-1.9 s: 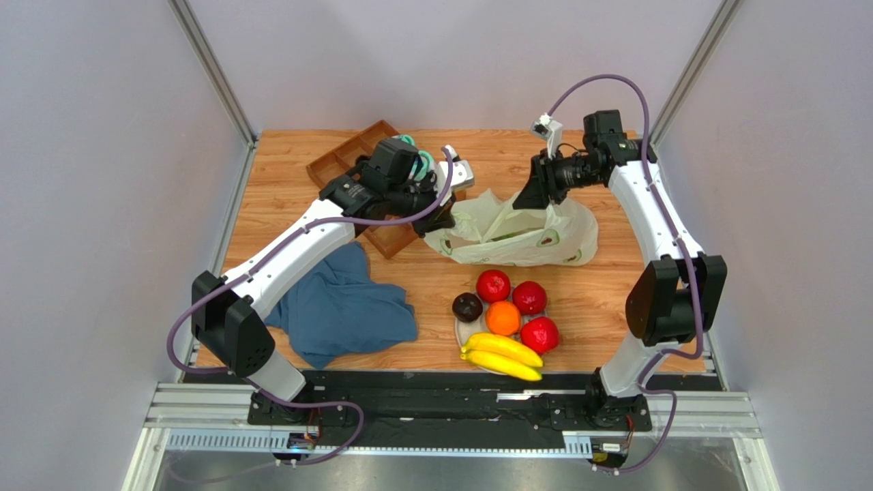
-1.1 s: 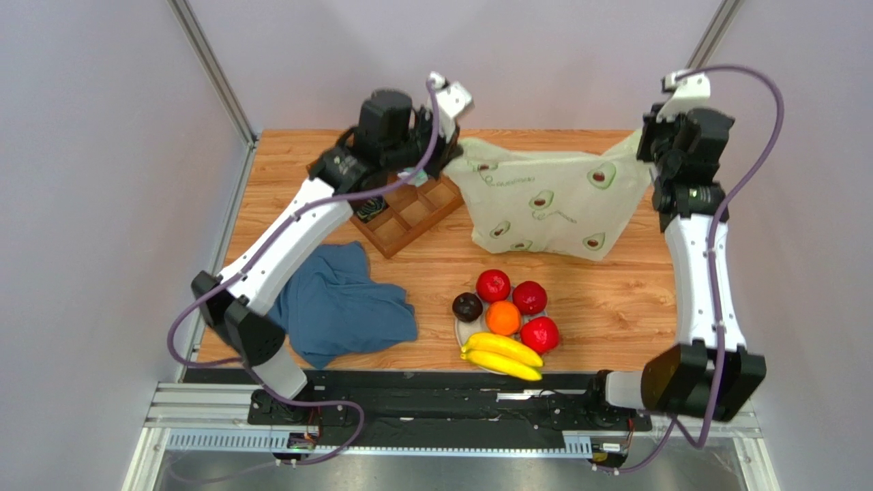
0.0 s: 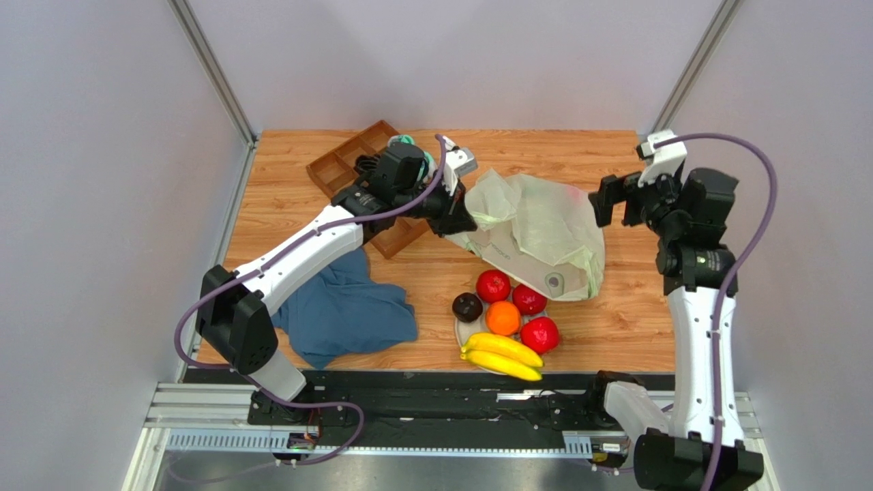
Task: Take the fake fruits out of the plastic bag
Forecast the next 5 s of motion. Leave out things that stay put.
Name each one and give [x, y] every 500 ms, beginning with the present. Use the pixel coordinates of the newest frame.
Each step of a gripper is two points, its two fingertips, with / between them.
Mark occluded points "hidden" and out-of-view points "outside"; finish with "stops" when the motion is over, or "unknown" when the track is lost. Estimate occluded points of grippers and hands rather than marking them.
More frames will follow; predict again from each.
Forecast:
pale green plastic bag: [535, 235] [536, 229] [536, 224] [535, 218] [535, 215] [535, 203] [534, 196] [533, 183] [532, 191] [527, 186] [522, 191]
red apple: hidden hidden hidden hidden hidden [550, 198] [549, 204] [545, 200] [538, 186] [528, 266] [526, 310]
robot's left gripper: [476, 226]/[476, 226] [486, 201]/[486, 201] [489, 198]/[489, 198] [489, 190]/[489, 190] [487, 199]/[487, 199] [485, 198]/[485, 198] [486, 200]/[486, 200] [485, 203]/[485, 203] [485, 201]/[485, 201] [487, 181]/[487, 181] [481, 194]/[481, 194]
robot's right gripper: [589, 196]/[632, 183] [518, 243]/[521, 238] [511, 221]/[512, 218] [526, 205]/[527, 200] [549, 211]/[562, 183] [566, 206]/[573, 196] [554, 194]/[561, 187] [538, 199]/[557, 183] [535, 193]/[548, 182] [529, 264]/[537, 246] [527, 318]/[529, 299]

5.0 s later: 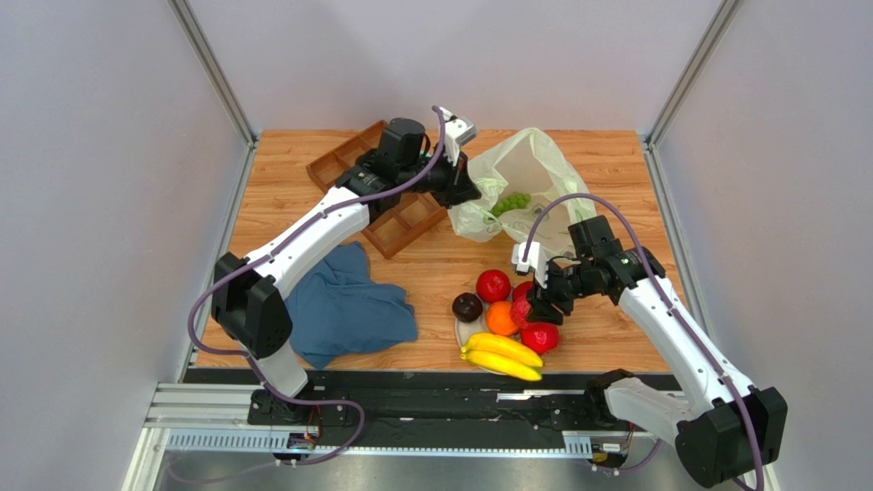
pale green plastic bag: [522, 191] [522, 192] [522, 195] [521, 199] [516, 202] [506, 192] [509, 193] [505, 181] [505, 197] stops
red apple: [527, 310] [520, 315] [507, 340] [498, 348] stops
green grape bunch: [511, 205] [510, 205] [509, 205] [505, 208] [500, 208] [493, 206] [502, 208] [518, 201] [497, 216] [510, 219] [515, 214]
robot's left gripper: [481, 194]/[481, 194] [480, 194]/[480, 194] [481, 197]/[481, 197] [478, 210]/[478, 210] [463, 234]/[463, 234] [461, 237]/[461, 237] [465, 221]/[465, 221] [460, 177]/[460, 177] [452, 211]/[452, 211] stops
robot's right gripper: [527, 318]/[529, 299] [522, 294]/[530, 252] [522, 227]/[540, 202] [519, 224]/[533, 213] [510, 209]/[529, 195] [493, 203]/[509, 192] [500, 200]/[500, 200] [505, 189]/[505, 189] [507, 251]/[512, 247] [496, 216]/[513, 200] [507, 220]/[516, 213]

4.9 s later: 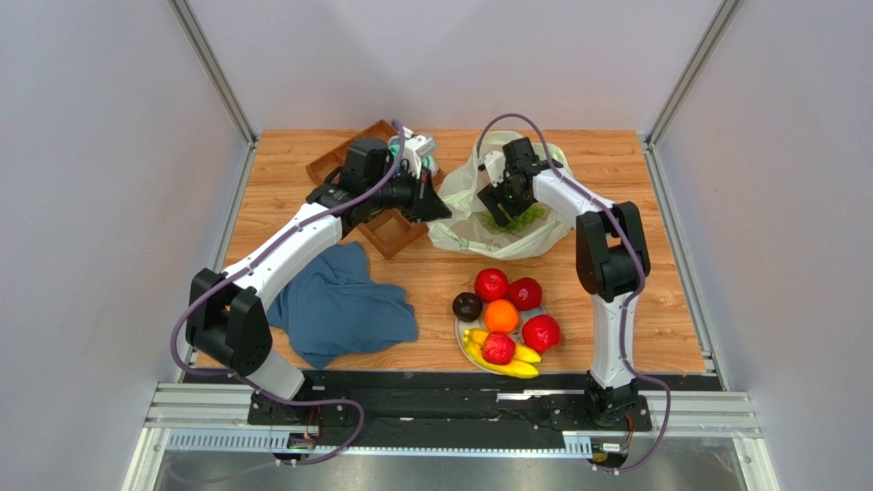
pale green plastic bag: [503, 203] [510, 203] [529, 201] [530, 179] [535, 178] [530, 177] [529, 183] [522, 183] [518, 196] [517, 203] [517, 203]
red apple: [498, 348] [498, 348] [498, 348] [498, 348] [498, 348] [498, 348] [486, 374] [465, 375] [461, 374] stops
green grape bunch: [514, 215] [518, 208] [518, 189] [523, 256] [523, 282] [524, 309] [522, 320] [521, 322] [521, 322] hidden hidden
robot's left gripper: [452, 214]/[452, 214] [460, 201]/[460, 201] [466, 183]/[466, 183] [473, 160]/[473, 160] [468, 176]/[468, 176] [464, 171]/[464, 171] [465, 172]/[465, 172] [460, 166]/[469, 172] [427, 168]/[451, 180] [351, 212]/[378, 234] [327, 232]/[357, 252]
robot's right gripper: [501, 223]/[520, 208] [512, 210]/[512, 209] [517, 175]/[517, 174] [520, 259]/[520, 258] [515, 273]/[515, 272] [509, 308]/[509, 308] [492, 273]/[490, 243] [524, 258]/[541, 235] [498, 331]/[490, 287] [482, 378]/[455, 339] [486, 387]/[461, 351]

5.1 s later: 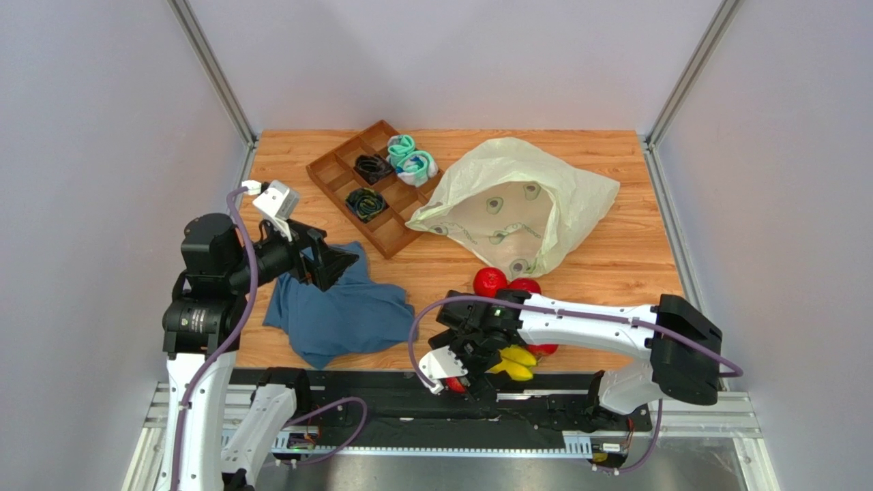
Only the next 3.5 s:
red apple: [458, 378] hidden hidden hidden hidden hidden hidden [476, 315]
robot's left gripper: [326, 233]/[357, 252] [323, 237]/[354, 254] [325, 235]/[355, 251] [331, 225]/[358, 236] [332, 219]/[359, 229] [333, 218]/[359, 228] [334, 218]/[360, 227] [317, 217]/[349, 223]
robot's right gripper: [485, 388]/[460, 352] [474, 390]/[451, 360] [471, 381]/[457, 364] [473, 342]/[462, 320] [482, 326]/[476, 304] [482, 330]/[475, 301] [488, 328]/[481, 287] [551, 215]/[593, 195]

